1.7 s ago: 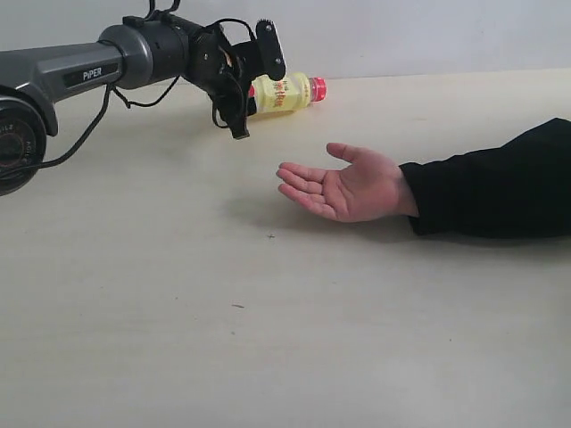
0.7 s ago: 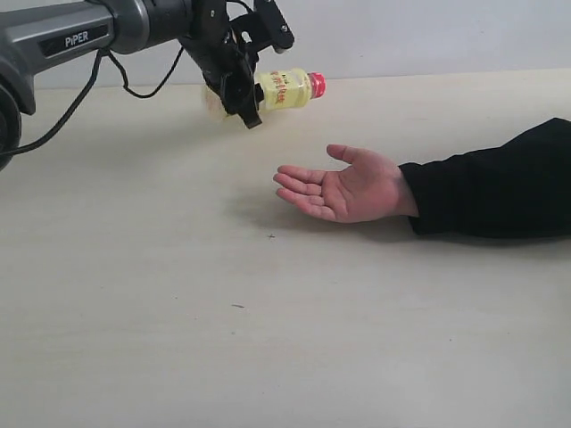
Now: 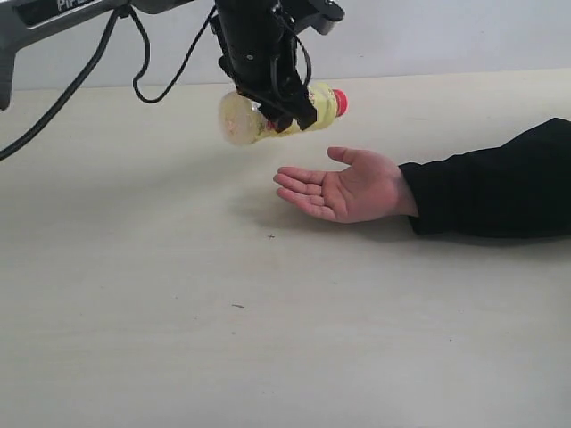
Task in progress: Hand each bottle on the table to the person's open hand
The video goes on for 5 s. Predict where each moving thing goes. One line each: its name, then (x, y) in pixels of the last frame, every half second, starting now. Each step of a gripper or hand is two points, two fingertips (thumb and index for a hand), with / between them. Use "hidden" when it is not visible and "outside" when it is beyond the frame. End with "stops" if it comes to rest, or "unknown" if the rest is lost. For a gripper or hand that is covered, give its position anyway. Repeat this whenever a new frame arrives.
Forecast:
yellow bottle with red cap: (281, 112) (299, 140) (316, 167) (366, 178) (544, 125) hidden hidden hidden hidden hidden hidden
person's hand: (328, 152)/(278, 170) (326, 151)/(283, 168) (324, 149)/(287, 166) (357, 140)/(327, 153) (525, 105)/(505, 100) outside outside outside outside outside outside
robot's left gripper: (255, 95)/(283, 127) (308, 141)/(350, 166) (314, 192)/(357, 214) (332, 163)/(346, 174) (434, 183)/(435, 183) (503, 208)/(503, 209) (456, 204)/(457, 205) (430, 196)/(430, 196) (437, 199)/(437, 200) (431, 113)/(431, 114) (394, 152)/(395, 153)

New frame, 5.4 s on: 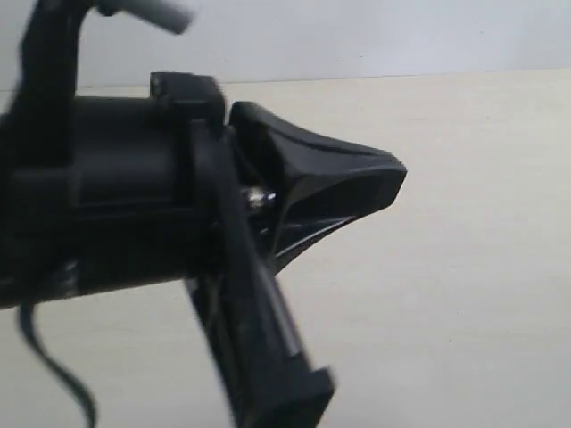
robot's left gripper: (393, 157)/(394, 158) (260, 230)/(261, 232) (259, 234)/(259, 236) (155, 128)/(155, 129) outside outside outside outside stops

